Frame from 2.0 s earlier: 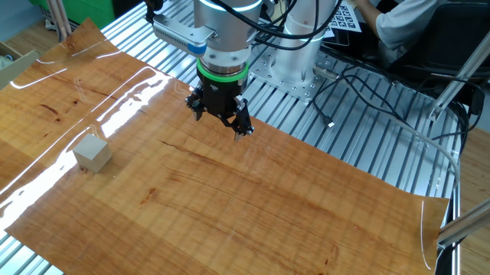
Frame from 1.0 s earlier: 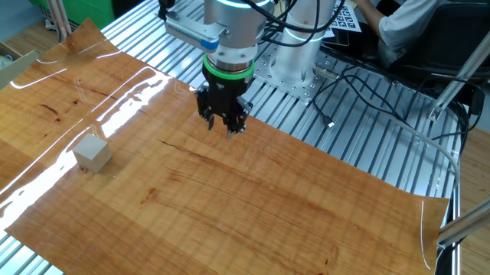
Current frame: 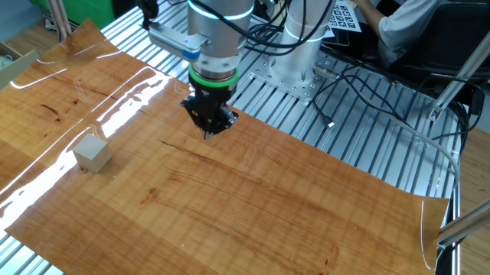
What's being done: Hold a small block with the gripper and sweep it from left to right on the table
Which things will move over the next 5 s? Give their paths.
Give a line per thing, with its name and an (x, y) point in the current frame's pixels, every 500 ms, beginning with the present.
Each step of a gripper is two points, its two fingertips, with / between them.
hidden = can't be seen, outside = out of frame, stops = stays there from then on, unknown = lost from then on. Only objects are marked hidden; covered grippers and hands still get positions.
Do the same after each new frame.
gripper: (207, 136)/(207, 136) (194, 142)/(194, 142) (176, 144)/(176, 144) (161, 142)/(161, 142) (150, 135)/(150, 135) (143, 133)/(143, 133) stops

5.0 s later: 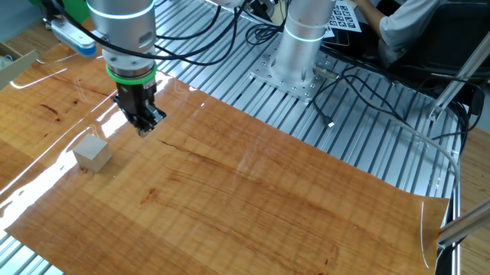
gripper: (142, 134)/(142, 134) (142, 134)/(142, 134) (127, 132)/(127, 132) (110, 133)/(109, 133) (103, 140)/(90, 134) (102, 146)/(84, 136) (100, 153)/(73, 138) (99, 156)/(73, 142) (99, 158)/(74, 144) (100, 158)/(75, 144) (98, 159)/(77, 147)

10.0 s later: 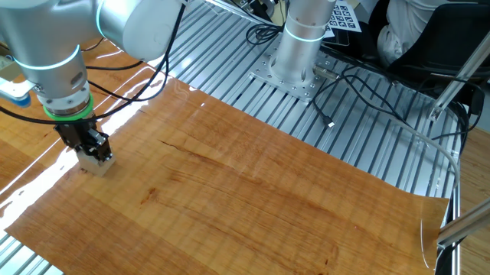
small wooden block: (96, 158) (100, 163) (110, 172) (118, 178) (131, 185) (142, 190) (153, 195) (158, 196) stops
gripper: (102, 162)/(83, 154) (108, 170)/(89, 160) (115, 177)/(98, 166) (127, 185)/(110, 173) (139, 192)/(122, 179) (150, 197)/(134, 183) (160, 202)/(144, 187) (164, 202)/(148, 188) stops

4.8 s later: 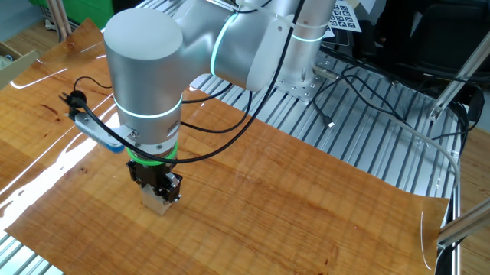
small wooden block: (158, 196) (158, 196) (159, 196) (160, 197) (164, 202) (170, 209) (180, 215) (197, 223) (205, 225) (211, 227) (211, 227)
gripper: (165, 200)/(146, 189) (166, 199)/(146, 190) (166, 199)/(146, 189) (167, 201)/(146, 191) (171, 207)/(151, 196) (179, 216)/(159, 204) (190, 225)/(171, 212) (208, 231)/(188, 218) (219, 235)/(200, 221) stops

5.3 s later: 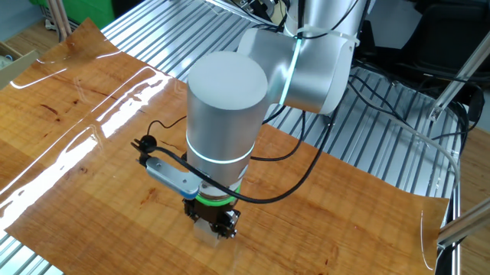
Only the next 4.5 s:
gripper: (219, 235)/(199, 223) (220, 235)/(199, 224) (222, 238)/(196, 222) (228, 239)/(190, 217) (228, 233)/(190, 211) (212, 219)/(176, 200) (189, 211)/(159, 197) (184, 206)/(157, 193) (175, 204)/(162, 196) (169, 200)/(169, 200)

